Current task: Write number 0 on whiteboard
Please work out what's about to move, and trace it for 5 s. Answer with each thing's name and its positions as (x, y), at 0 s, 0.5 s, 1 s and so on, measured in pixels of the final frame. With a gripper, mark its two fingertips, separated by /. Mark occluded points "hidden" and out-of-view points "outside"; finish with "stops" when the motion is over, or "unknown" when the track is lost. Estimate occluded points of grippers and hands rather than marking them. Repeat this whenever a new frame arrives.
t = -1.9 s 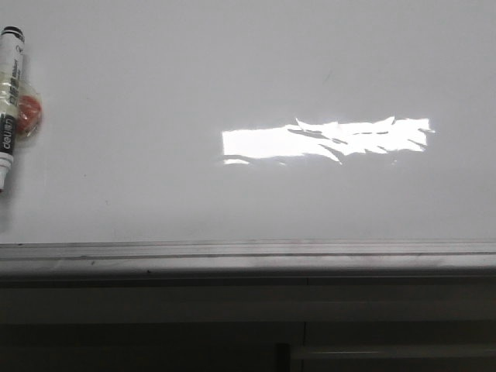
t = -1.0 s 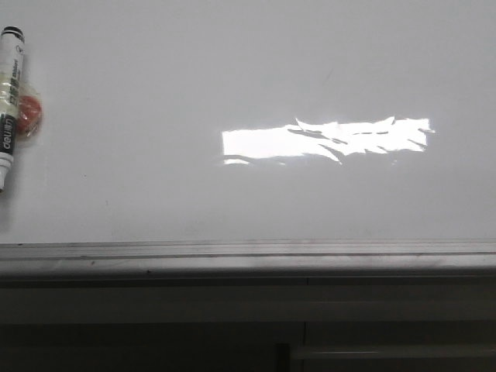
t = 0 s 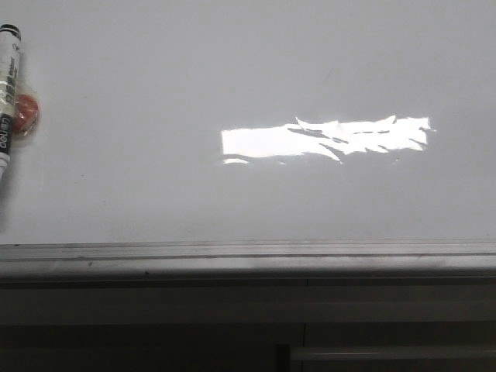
white marker with taped red magnet: (9, 109) (9, 109) (9, 109) (9, 109) (9, 109) (9, 109) (9, 109) (9, 109) (13, 107) (32, 111) (43, 60)
left gripper: outside outside outside outside outside outside outside (15, 180)/(0, 170) (25, 175)/(5, 168) (39, 186)/(19, 176) (51, 124)/(34, 105)

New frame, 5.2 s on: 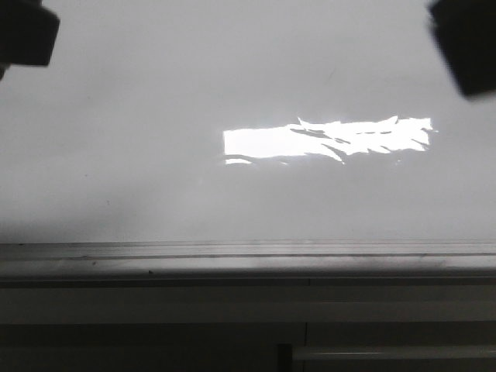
white marker with taped red magnet: (29, 0) (101, 0) (139, 33) (171, 49) (180, 68) (154, 91) (127, 113) (173, 61) (190, 170) (78, 180) (84, 248)
left gripper: (53, 40)/(35, 19) (98, 89)/(99, 53) (116, 141)/(120, 105) (128, 139)/(124, 87) (136, 138)/(126, 76) outside outside outside outside outside outside
right gripper: (451, 66)/(434, 17) outside outside outside outside outside (138, 87)/(159, 87) (202, 64)/(214, 58) (231, 200)/(239, 174) (138, 213)/(132, 178) (172, 280)/(163, 238)

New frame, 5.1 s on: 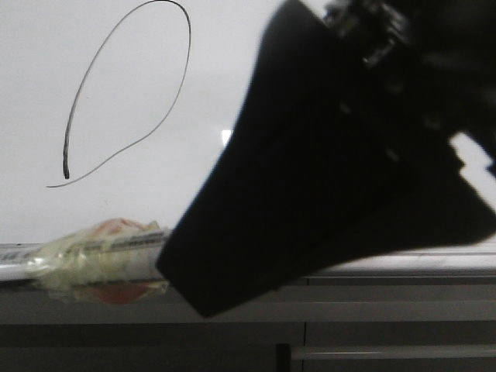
white marker with taped red magnet: (85, 261) (52, 228) (37, 183) (33, 179) (33, 177) (33, 89) (13, 41) (20, 71) (36, 78) (15, 76) (2, 83)
left gripper: outside outside outside (9, 214)/(31, 139) (13, 206)/(17, 153) (20, 125)/(13, 94) outside (43, 116)/(23, 102) (46, 103)/(26, 89) (21, 99)/(11, 87) (12, 106)/(3, 97)
right gripper: (178, 293)/(169, 250) (121, 252)/(114, 211) (91, 203)/(87, 167) (85, 198)/(81, 163) (85, 188)/(81, 157) (171, 86)/(202, 67) outside outside outside outside outside

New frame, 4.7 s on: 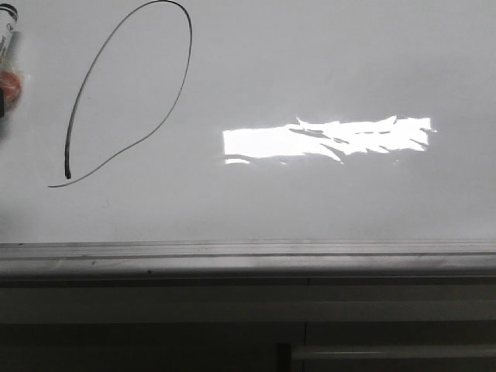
white marker with taped red magnet: (0, 79) (3, 86) (9, 89) (23, 85) (33, 90) stops
left gripper: (2, 102)/(0, 91) (19, 108)/(4, 100) (36, 111)/(11, 105) (52, 109)/(25, 105) (61, 112)/(33, 110) (65, 109)/(34, 108) (45, 80)/(19, 84) (15, 45)/(0, 54) outside outside outside

